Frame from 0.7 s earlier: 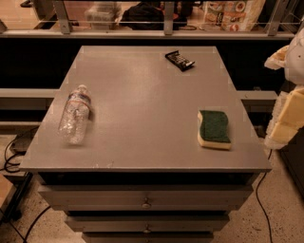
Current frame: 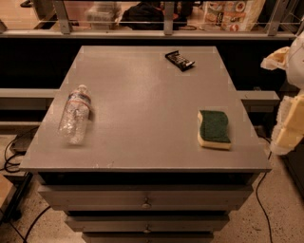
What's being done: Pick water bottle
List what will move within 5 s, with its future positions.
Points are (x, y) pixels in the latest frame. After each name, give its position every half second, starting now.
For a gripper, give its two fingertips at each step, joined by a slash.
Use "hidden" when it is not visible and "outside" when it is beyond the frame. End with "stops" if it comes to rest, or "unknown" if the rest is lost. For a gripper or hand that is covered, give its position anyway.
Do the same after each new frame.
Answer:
robot gripper: (262, 65)/(275, 152) (244, 68)/(276, 160) (228, 65)/(268, 157) (203, 56)/(247, 144) (156, 43)/(209, 122) (128, 38)/(182, 111) (100, 44)/(156, 110) (73, 57)/(131, 115) (51, 73)/(114, 120) (38, 87)/(102, 124) (45, 98)/(100, 130)

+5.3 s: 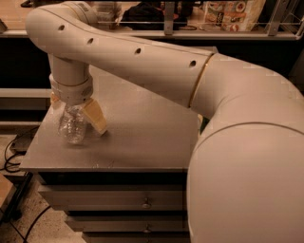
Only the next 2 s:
clear plastic water bottle: (76, 115) (81, 119) (83, 120) (77, 98) (72, 65)
robot gripper: (54, 107)/(101, 134) (66, 112)/(100, 132) (70, 114)/(99, 131) (67, 89)/(91, 107) (64, 59)/(85, 80)

